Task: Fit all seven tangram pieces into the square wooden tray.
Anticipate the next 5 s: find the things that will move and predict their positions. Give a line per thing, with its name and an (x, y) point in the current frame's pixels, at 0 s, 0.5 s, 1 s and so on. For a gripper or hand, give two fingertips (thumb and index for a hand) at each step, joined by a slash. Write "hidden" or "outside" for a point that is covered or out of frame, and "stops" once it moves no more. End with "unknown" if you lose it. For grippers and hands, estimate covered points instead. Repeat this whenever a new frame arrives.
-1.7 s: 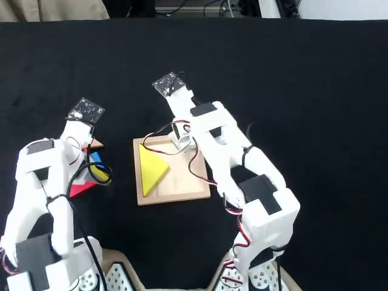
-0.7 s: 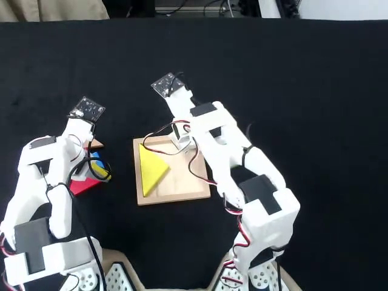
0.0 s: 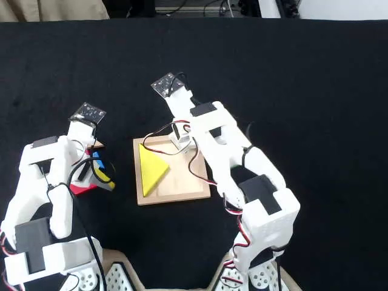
large red triangle: (84, 176) (84, 176) (84, 176) (83, 176) (78, 181) stops
left gripper: (113, 190)/(76, 174) (110, 191)/(75, 173) (106, 191)/(75, 172) (106, 189)/(75, 173) (96, 182)/(74, 173) (74, 180)/(53, 175) (56, 181)/(36, 178) (48, 190)/(32, 187) (45, 187)/(30, 185) (42, 191)/(29, 187) (35, 197)/(23, 190)

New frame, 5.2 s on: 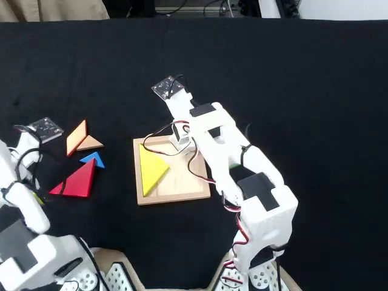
large red triangle: (78, 182) (78, 182) (99, 173) (121, 150) (116, 151) (110, 151) (104, 152) (97, 154) hidden hidden hidden
small blue triangle: (95, 160) (95, 160) (97, 159) hidden hidden hidden (100, 144) hidden hidden hidden hidden
small tan triangle: (90, 144) (90, 144) (90, 144) hidden hidden hidden (92, 138) hidden (92, 132) stops
left gripper: (41, 206)/(16, 193) (67, 216)/(42, 188) (89, 207)/(77, 179) (115, 179)/(101, 160) (91, 187)/(76, 173) (67, 195)/(50, 185) (48, 201)/(30, 195) stops
right gripper: (184, 155)/(195, 149) (184, 155)/(195, 149) (184, 155)/(195, 149) (184, 155)/(195, 149) (166, 157)/(173, 147) (148, 159)/(151, 145) (131, 162)/(131, 144) (121, 165)/(119, 148) (114, 171)/(110, 153) (110, 176)/(105, 155) (110, 178)/(105, 157)

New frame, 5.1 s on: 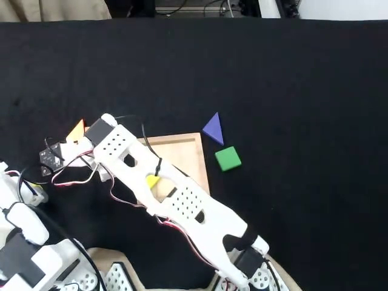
large red triangle: hidden (97, 152) (101, 154) (104, 155) hidden hidden hidden hidden (80, 82) stops
left gripper: (46, 202)/(29, 196) (46, 202)/(29, 196) (45, 202)/(28, 197) (44, 202)/(27, 197) (43, 202)/(27, 197) (43, 202)/(27, 197) (43, 202)/(27, 197) (43, 201)/(27, 197) (43, 201)/(27, 196) (52, 131)/(36, 131) (74, 73)/(58, 79)
right gripper: (110, 178)/(105, 158) (110, 168)/(108, 152) (125, 162)/(123, 145) (139, 157)/(138, 138) (111, 178)/(109, 158) (108, 177)/(105, 158) (110, 169)/(108, 151) (130, 164)/(128, 145) (161, 161)/(159, 140) (182, 168)/(191, 156) (190, 175)/(200, 166)

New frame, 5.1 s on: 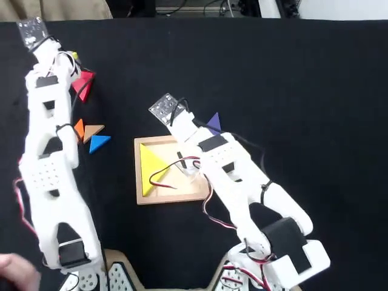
large red triangle: (80, 82) (78, 90) (70, 116) (65, 124) (64, 126) (63, 127) (64, 125) (65, 123) (65, 122) (63, 122) (62, 123)
left gripper: (79, 63)/(63, 70) (89, 80)/(74, 81) (85, 105)/(70, 105) (81, 115)/(57, 113) (72, 119)/(41, 116) (78, 119)/(47, 119) (84, 117)/(51, 120) (86, 113)/(52, 119) (86, 111)/(53, 118) (82, 113)/(54, 118) (74, 115)/(53, 117)
human hand: (33, 285)/(4, 261) (38, 285)/(11, 281) outside outside outside outside outside outside outside outside outside

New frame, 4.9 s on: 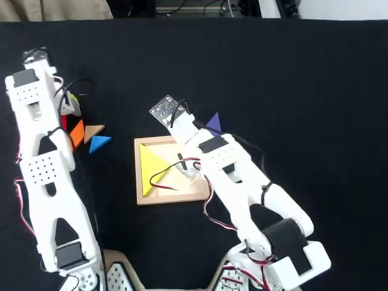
large red triangle: (62, 123) hidden (52, 115) (121, 137) hidden hidden hidden hidden (176, 185) stops
left gripper: (79, 115)/(56, 118) (53, 112)/(44, 115) (59, 101)/(47, 104) (126, 140)/(117, 136) (155, 164)/(148, 156) (160, 178)/(155, 170) (164, 192)/(162, 183) (175, 208)/(167, 186) (183, 217)/(170, 185) (185, 215)/(170, 185) (188, 213)/(170, 184)
right gripper: (190, 178)/(201, 169) (190, 178)/(201, 169) (201, 170)/(212, 162) (239, 157)/(250, 153) (257, 150)/(269, 149) (263, 148)/(275, 147) (269, 146)/(281, 146) stops

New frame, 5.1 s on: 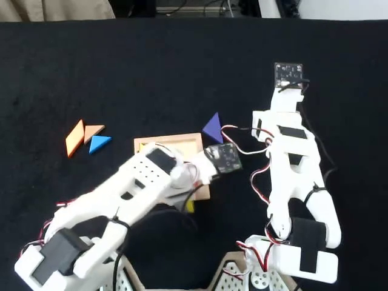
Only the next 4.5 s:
large red triangle: (175, 185) (173, 185) (175, 181) (174, 182) (173, 181) (172, 181) (172, 181) (166, 184) (161, 187) (171, 186)
left gripper: (188, 213)/(170, 184) (182, 215)/(166, 185) (184, 215)/(171, 185) (182, 219)/(169, 186) (181, 206)/(162, 176) (172, 173)/(152, 154) (180, 159)/(152, 149) (160, 159)/(134, 150) (141, 159)/(116, 152) (153, 184)/(127, 171)

